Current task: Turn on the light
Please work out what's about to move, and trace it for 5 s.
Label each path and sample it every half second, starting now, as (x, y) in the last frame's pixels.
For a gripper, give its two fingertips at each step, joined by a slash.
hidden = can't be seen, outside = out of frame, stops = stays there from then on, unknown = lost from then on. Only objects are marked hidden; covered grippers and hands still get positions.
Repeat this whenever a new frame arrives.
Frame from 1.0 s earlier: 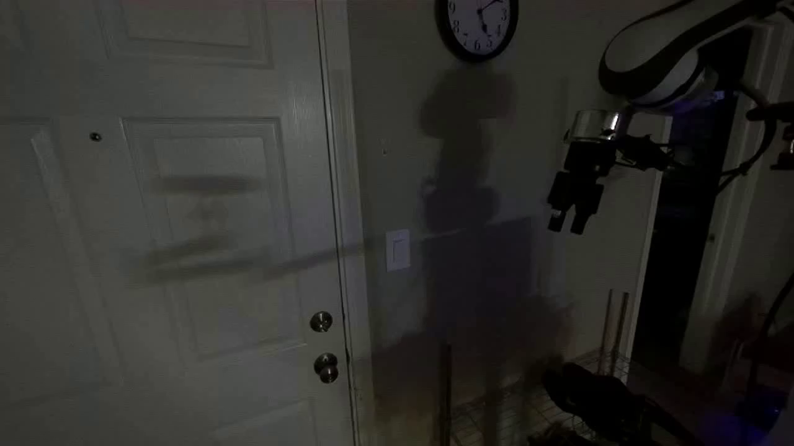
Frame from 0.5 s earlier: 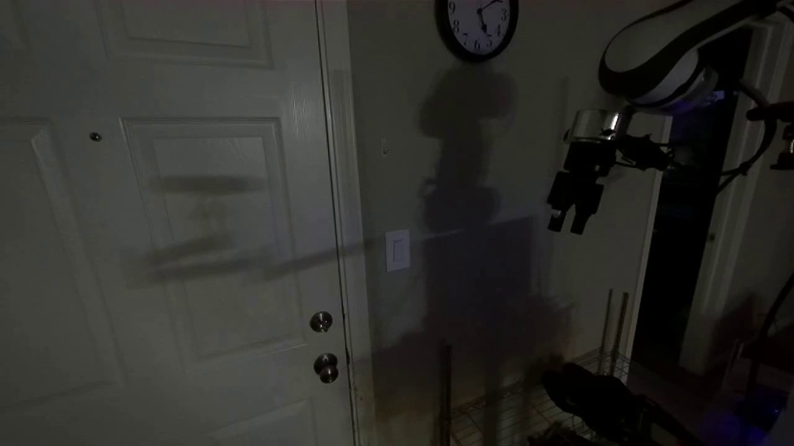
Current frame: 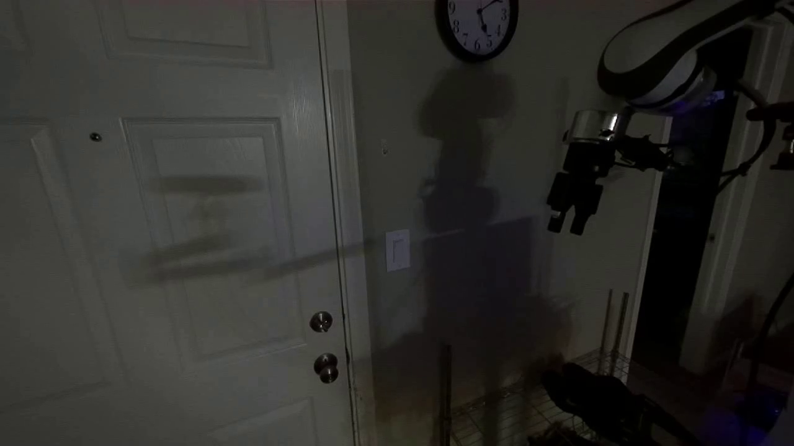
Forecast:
gripper: (576, 234)/(554, 232) (537, 241)/(518, 243) (487, 259)/(470, 266) (465, 260)/(444, 274) (459, 261)/(437, 275) (458, 261)/(437, 275) (450, 269)/(428, 283) (437, 272)/(422, 281) (420, 265)/(416, 266) (413, 256)/(413, 256) (410, 252)/(410, 252)

